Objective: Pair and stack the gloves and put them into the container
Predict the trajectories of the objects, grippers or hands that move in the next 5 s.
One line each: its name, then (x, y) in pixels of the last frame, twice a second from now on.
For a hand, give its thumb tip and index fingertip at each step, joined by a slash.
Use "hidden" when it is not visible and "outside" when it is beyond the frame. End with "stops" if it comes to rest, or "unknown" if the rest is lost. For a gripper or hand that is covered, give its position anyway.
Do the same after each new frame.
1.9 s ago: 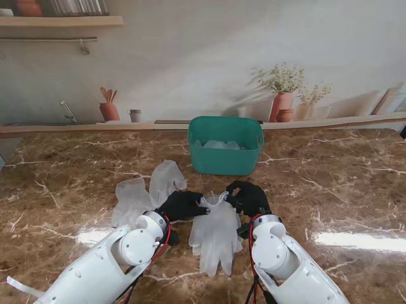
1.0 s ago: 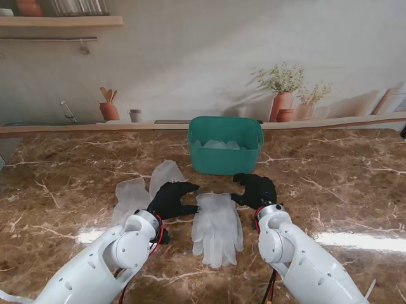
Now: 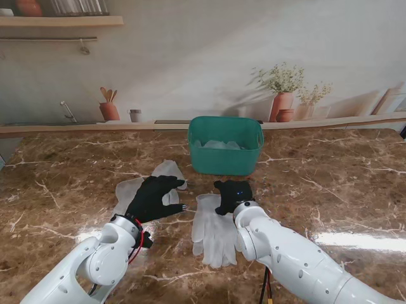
translucent white glove: (217, 229) (216, 229) (219, 222) (222, 216) (221, 224) (221, 228) (221, 228) (222, 228) (223, 228) (225, 228) (225, 220)
translucent white glove: (217, 231) (217, 231) (219, 224) (222, 218) (221, 225) (221, 229) (221, 229) (222, 229) (223, 229) (225, 229) (225, 221)
left black robot hand: (187, 207)/(185, 182) (182, 206)/(180, 181) (180, 205)/(179, 179) (180, 204)/(178, 178) (182, 204)/(180, 178) (181, 204)/(179, 178) (176, 203)/(175, 176) stops
right black robot hand: (216, 211)/(214, 184) (217, 212)/(212, 194) (221, 201)/(218, 185) (226, 196)/(223, 186) (223, 224)/(219, 217) (218, 242)/(213, 228) (218, 216)/(199, 209) (220, 228)/(189, 214) (220, 223)/(199, 212) (221, 218)/(208, 211) (225, 207)/(216, 201)

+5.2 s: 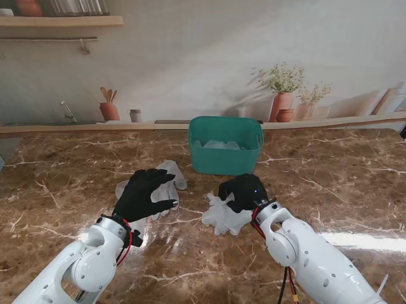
translucent white glove: (227, 215) (227, 217) (227, 207) (227, 197) (221, 173) (212, 139) (215, 132) (220, 130) (224, 130) (224, 136) (221, 147)
translucent white glove: (226, 216) (226, 219) (226, 208) (226, 198) (220, 174) (211, 140) (215, 133) (220, 131) (224, 132) (224, 138) (221, 148)
right black robot hand: (228, 204)/(221, 197) (240, 225)/(234, 217) (238, 215)/(231, 209) (235, 204)/(228, 201) (229, 180)/(222, 179) (221, 147)/(213, 146) (223, 137)/(216, 135) (227, 134)/(221, 132) (227, 134)/(220, 129) (225, 135)/(218, 124) (225, 137)/(217, 120)

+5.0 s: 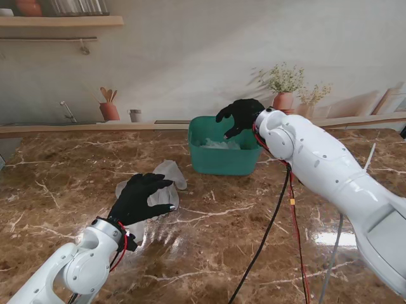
translucent white glove: (166, 186) (166, 186) (166, 186) (166, 186) (166, 186) (166, 186) (166, 186) (166, 186) (167, 187) (169, 184) (175, 180)
left black robot hand: (174, 207)/(173, 182) (177, 206)/(176, 181) (180, 203)/(179, 177) (177, 203)/(180, 180) (174, 202)/(180, 182) (162, 199)/(170, 183) (156, 182)/(159, 167) (160, 171)/(157, 164) (164, 172)/(159, 166) (168, 170)/(167, 162) (175, 168)/(178, 159)
right black robot hand: (225, 137)/(217, 120) (231, 145)/(226, 125) (235, 179)/(230, 154) (238, 198)/(235, 172) (242, 216)/(239, 190) (243, 220)/(242, 195) (245, 218)/(244, 194) (246, 217)/(245, 193) (247, 217)/(246, 193) (248, 216)/(247, 194) (244, 217)/(243, 196)

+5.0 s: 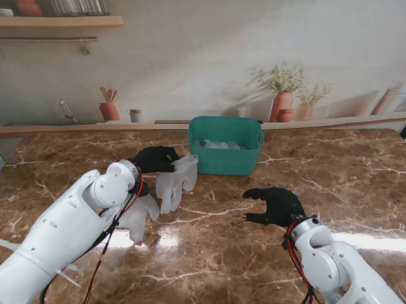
translucent white glove: (176, 180) (187, 191) (194, 201) (201, 211) (202, 213) (205, 216) (207, 220) (209, 223) (206, 215) (211, 224) (218, 225)
left black robot hand: (176, 168)/(179, 160) (183, 182)/(187, 173) (190, 193)/(194, 184) (197, 204)/(201, 194) (198, 209)/(201, 198) (201, 215)/(201, 202) (202, 214)/(204, 200) (203, 213)/(206, 198) (202, 204)/(202, 193) (207, 210)/(207, 199) (205, 217)/(205, 206)
right black robot hand: (244, 217)/(243, 196) (233, 210)/(233, 195) (223, 204)/(229, 192) (215, 198)/(224, 190) (217, 199)/(220, 191) (216, 199)/(218, 191) (213, 204)/(214, 194) (211, 208)/(210, 197) (226, 210)/(221, 196) (222, 219)/(221, 187) (225, 219)/(228, 205)

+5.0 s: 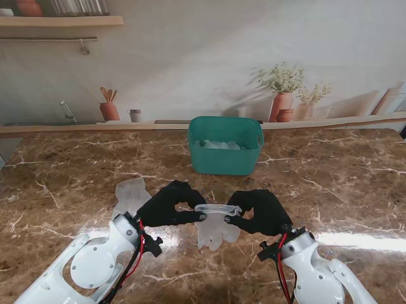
translucent white glove: (218, 225) (217, 259) (218, 264) (218, 248) (217, 243) (217, 239) stops
left black robot hand: (205, 217)/(205, 206) (202, 246)/(204, 233) (204, 247)/(205, 236) (206, 225)/(204, 215) (206, 215)/(206, 204) (207, 206)/(209, 193) (186, 196)/(188, 182) (148, 192)/(147, 175) (121, 192)/(119, 178) (119, 190)/(119, 176) (132, 187)/(133, 176)
right black robot hand: (225, 219)/(228, 205) (228, 252)/(231, 237) (225, 248)/(226, 236) (228, 220)/(232, 211) (231, 212)/(234, 204) (234, 204)/(236, 197) (238, 200)/(240, 194) (240, 200)/(241, 192) (237, 199)/(239, 192) (236, 199)/(238, 193) (234, 200)/(236, 192)

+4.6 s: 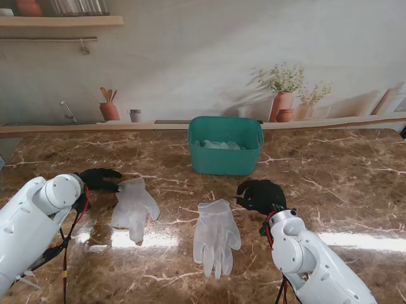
translucent white glove: (134, 208) (141, 207) (148, 206) (162, 208) (180, 213) (196, 216) (205, 218) (212, 218) (214, 226) (216, 245) (215, 256)
left black robot hand: (121, 189)/(121, 175) (135, 186)/(136, 176) (148, 184)/(150, 177) (164, 186)/(166, 179) (181, 190)/(183, 184) (190, 194)/(193, 188) (193, 198)/(195, 191) (196, 205)/(202, 176) (200, 209)/(202, 190) (206, 236)/(205, 225) (208, 247)/(206, 236)
right black robot hand: (235, 199)/(238, 193) (233, 200)/(235, 192) (231, 200)/(233, 191) (223, 201)/(224, 188) (212, 204)/(211, 184) (205, 203)/(206, 185) (208, 201)/(210, 189) (212, 200)/(214, 189) (215, 207)/(217, 196) (222, 226)/(223, 215) (217, 232)/(216, 221)

